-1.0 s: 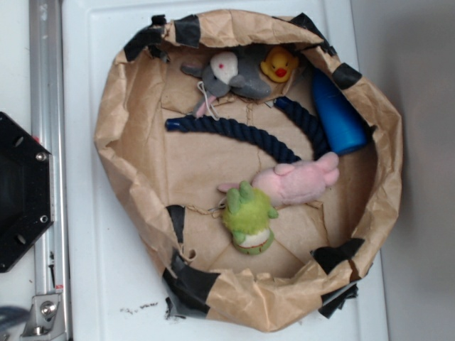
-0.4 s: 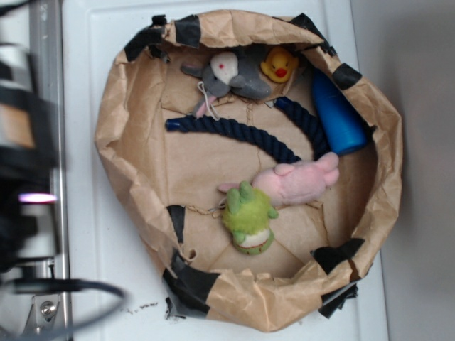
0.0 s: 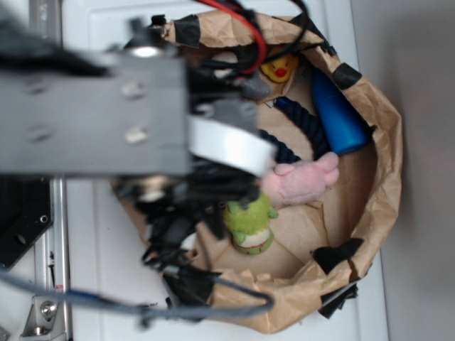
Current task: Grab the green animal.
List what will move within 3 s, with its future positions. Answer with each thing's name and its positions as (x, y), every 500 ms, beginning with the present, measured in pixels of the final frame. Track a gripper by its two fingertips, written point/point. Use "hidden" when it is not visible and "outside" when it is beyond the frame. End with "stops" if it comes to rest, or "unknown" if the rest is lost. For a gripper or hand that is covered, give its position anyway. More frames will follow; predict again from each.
pink plush bunny: (290, 182) (290, 182) (290, 182) (290, 182) (290, 182) (293, 182) (288, 161)
robot's right gripper: (202, 137)/(179, 220) (283, 136)/(257, 203) (296, 147)/(264, 213) (277, 187)/(231, 242) (268, 226)/(221, 266) (275, 232)/(244, 258) (265, 141)/(244, 177)

